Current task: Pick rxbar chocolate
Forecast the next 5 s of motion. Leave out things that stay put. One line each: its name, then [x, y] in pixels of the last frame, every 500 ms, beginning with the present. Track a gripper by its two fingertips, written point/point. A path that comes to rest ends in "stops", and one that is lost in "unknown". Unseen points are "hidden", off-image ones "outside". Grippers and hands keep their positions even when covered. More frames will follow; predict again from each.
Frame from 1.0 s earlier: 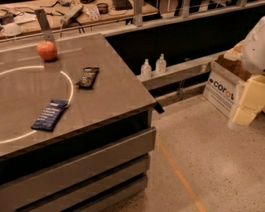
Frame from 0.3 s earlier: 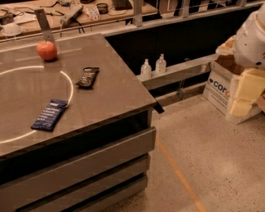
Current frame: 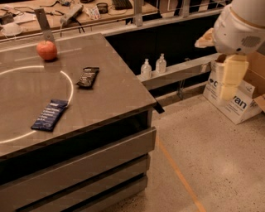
yellow two-finger robot gripper: [195, 45]/[222, 104] [161, 41]/[196, 90] [140, 40]/[181, 84] [130, 38]/[175, 81] [104, 34]/[161, 72] [82, 42]/[143, 66] [60, 49]/[125, 60] [59, 56]/[119, 66] [58, 63]/[113, 71] [62, 71]/[110, 78] [75, 79]/[104, 82]

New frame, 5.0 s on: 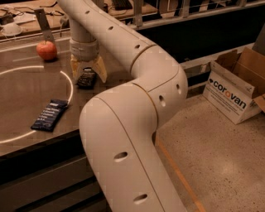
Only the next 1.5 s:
black chocolate RXBAR: [87, 77] [85, 77] [91, 72] [92, 62]
yellow two-finger robot gripper: [75, 79]/[104, 82] [75, 79]/[95, 81] [82, 75]/[100, 77] [82, 63]/[101, 67]

